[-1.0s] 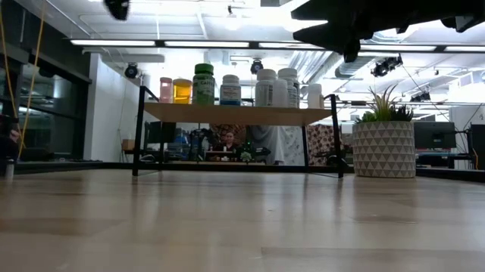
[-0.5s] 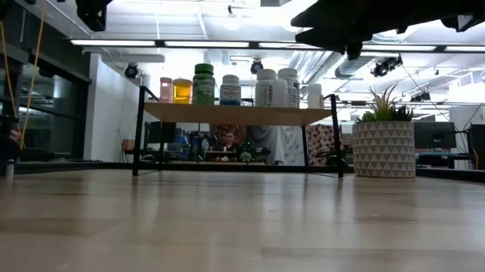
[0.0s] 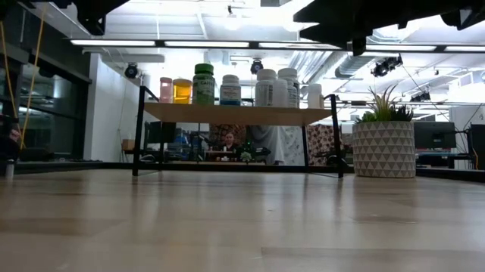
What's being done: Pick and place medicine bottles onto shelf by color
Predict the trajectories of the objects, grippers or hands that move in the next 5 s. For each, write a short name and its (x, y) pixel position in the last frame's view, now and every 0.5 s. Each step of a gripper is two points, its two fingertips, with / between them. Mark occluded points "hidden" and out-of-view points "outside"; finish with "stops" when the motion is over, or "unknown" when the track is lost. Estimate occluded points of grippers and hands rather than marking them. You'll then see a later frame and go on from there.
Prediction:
robot's left gripper: outside (139, 19)/outside (144, 37)/(135, 17) (130, 33)/(130, 32) (127, 53)/(127, 53) (126, 64)/(126, 64) stops
robot's right gripper: (293, 19)/(299, 34) (293, 21)/(299, 36) (301, 12)/(306, 28) (308, 14)/(312, 31) (315, 8)/(317, 29) (352, 29)/(351, 41) (349, 48)/(349, 48) (368, 35)/(368, 35) (382, 47)/(382, 47) (381, 63)/(381, 63) (385, 50)/(385, 50)

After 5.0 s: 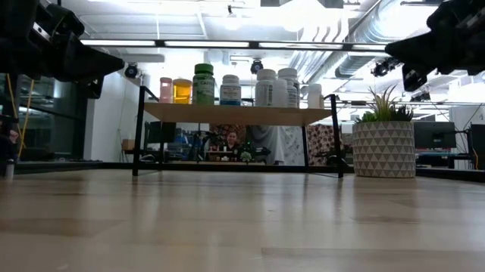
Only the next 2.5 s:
robot's left gripper: (123, 64)/(123, 64) (123, 64)/(123, 64) (122, 54)/(121, 53) stops
robot's right gripper: (385, 50)/(385, 50) (385, 62)/(385, 62) stops

